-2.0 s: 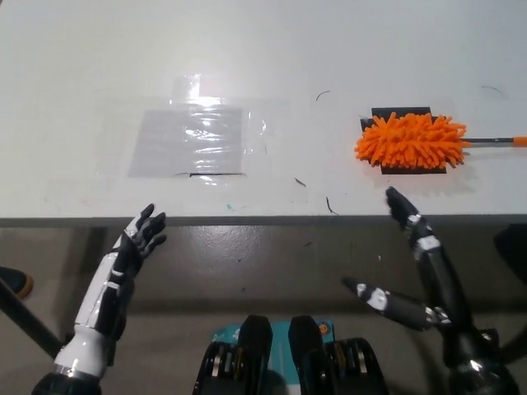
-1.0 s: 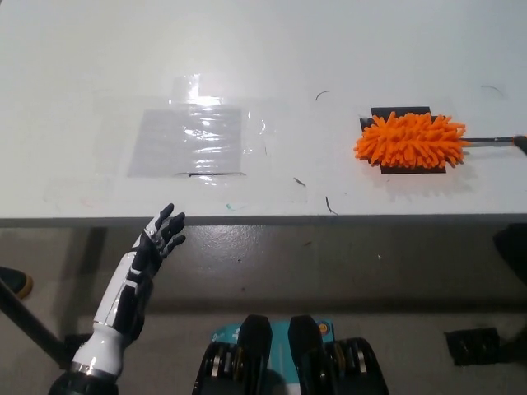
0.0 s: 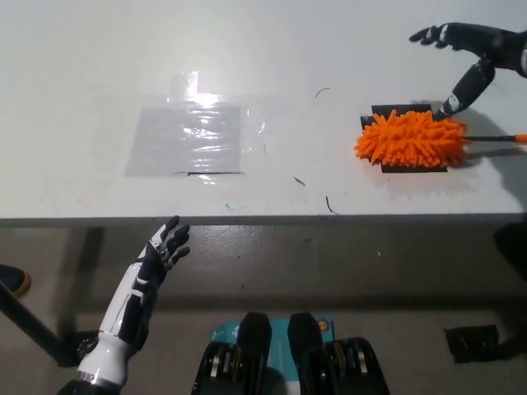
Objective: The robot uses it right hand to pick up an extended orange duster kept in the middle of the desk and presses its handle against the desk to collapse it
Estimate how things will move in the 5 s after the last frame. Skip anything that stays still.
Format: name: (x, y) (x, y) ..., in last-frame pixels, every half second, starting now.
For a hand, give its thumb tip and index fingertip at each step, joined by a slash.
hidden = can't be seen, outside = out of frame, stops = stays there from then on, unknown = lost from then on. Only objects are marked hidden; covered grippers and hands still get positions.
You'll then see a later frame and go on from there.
orange duster: (427, 142) (427, 142) (427, 142) (428, 141) (419, 138) (409, 109) hidden hidden (409, 12) (409, 14) (403, 27)
right hand: (436, 118)/(410, 39) (415, 155)/(390, 96) (401, 172)/(382, 113) (425, 158)/(403, 114) (406, 150)/(403, 108) (394, 122)/(401, 79) outside outside outside outside (382, 1)/(433, 0)

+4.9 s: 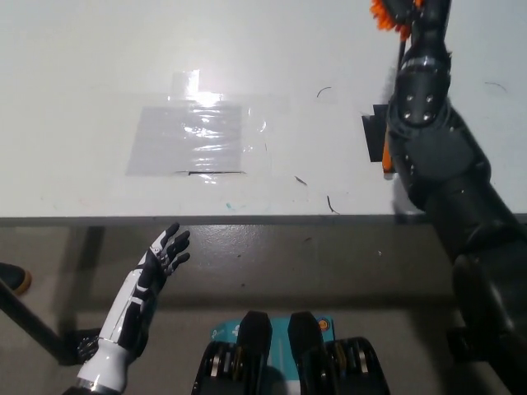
orange duster: (403, 23) (402, 45) (405, 82) (418, 126) (417, 37) (404, 41) (399, 105) (400, 122) stops
left hand: (150, 249)/(178, 224) (150, 248)/(178, 222) (149, 246)/(177, 221) (151, 246)/(179, 220) (151, 246)/(179, 220) (150, 245)/(178, 219) (150, 243)/(178, 217) (150, 242)/(179, 216) (152, 238)/(181, 213) (154, 236)/(182, 211) (153, 244)/(182, 219)
right hand: (383, 0)/(432, 0) (378, 5)/(436, 0) (385, 77)/(436, 69) (395, 126)/(444, 109) outside (394, 89)/(387, 40) (397, 127)/(381, 72) (359, 92)/(359, 27) (331, 76)/(363, 0) (328, 195)/(353, 97) (340, 310)/(371, 194)

